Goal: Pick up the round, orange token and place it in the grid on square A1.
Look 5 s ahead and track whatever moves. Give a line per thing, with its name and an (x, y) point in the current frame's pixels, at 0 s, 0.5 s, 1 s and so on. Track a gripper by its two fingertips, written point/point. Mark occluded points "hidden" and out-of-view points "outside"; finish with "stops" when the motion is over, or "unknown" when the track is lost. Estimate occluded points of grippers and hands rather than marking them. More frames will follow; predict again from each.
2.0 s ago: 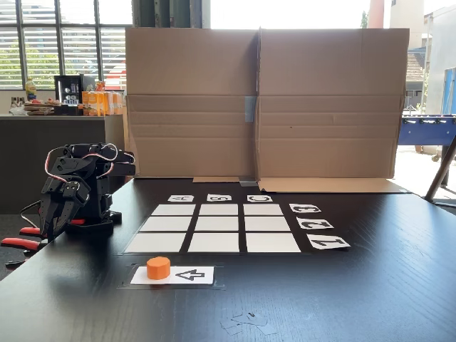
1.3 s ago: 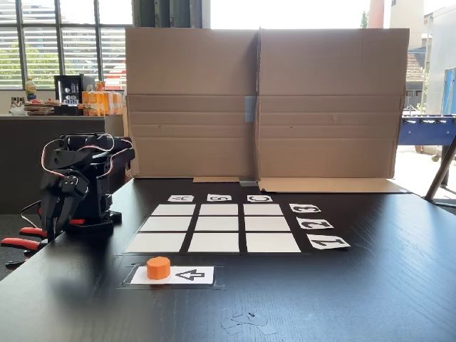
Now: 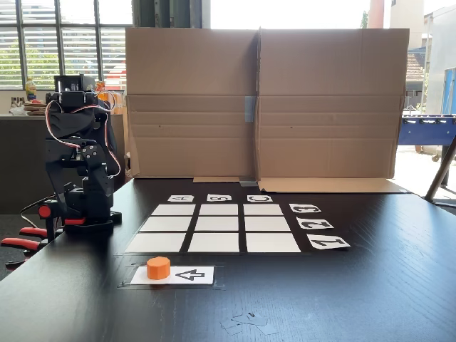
orange token: (158, 268) (158, 268) (158, 268) (158, 268) (158, 268) (158, 268) (158, 268) (157, 268) (145, 207) (140, 209) (135, 210)
black robot gripper: (64, 211)/(113, 202) (88, 242)/(135, 230) (126, 255)/(167, 242) (141, 260)/(179, 246) (144, 267)/(183, 251) (145, 273)/(180, 257) (145, 277)/(173, 268) (145, 276)/(170, 268) (133, 216)/(159, 212) (128, 217)/(152, 212) (124, 218)/(146, 212)

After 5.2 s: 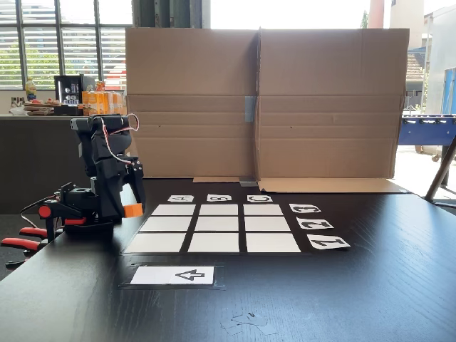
orange token: (133, 210) (138, 228) (144, 235) (150, 236) stops
black robot gripper: (122, 218)/(143, 212) (128, 235)/(148, 228) (135, 242)/(153, 235) (141, 243)/(159, 235) (143, 244)/(160, 236) (142, 246)/(164, 235) (144, 228)/(170, 217) (147, 205)/(176, 196) (90, 169)/(129, 169) (37, 199)/(58, 204) (34, 225)/(52, 228)

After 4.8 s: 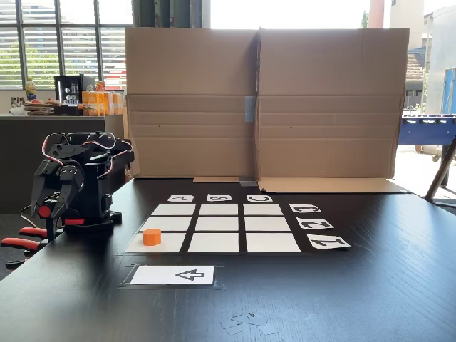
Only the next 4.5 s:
black robot gripper: (32, 217)/(53, 219) (37, 236)/(49, 241) (42, 239)/(47, 240) (41, 237)/(46, 238) (40, 233)/(44, 233) stops

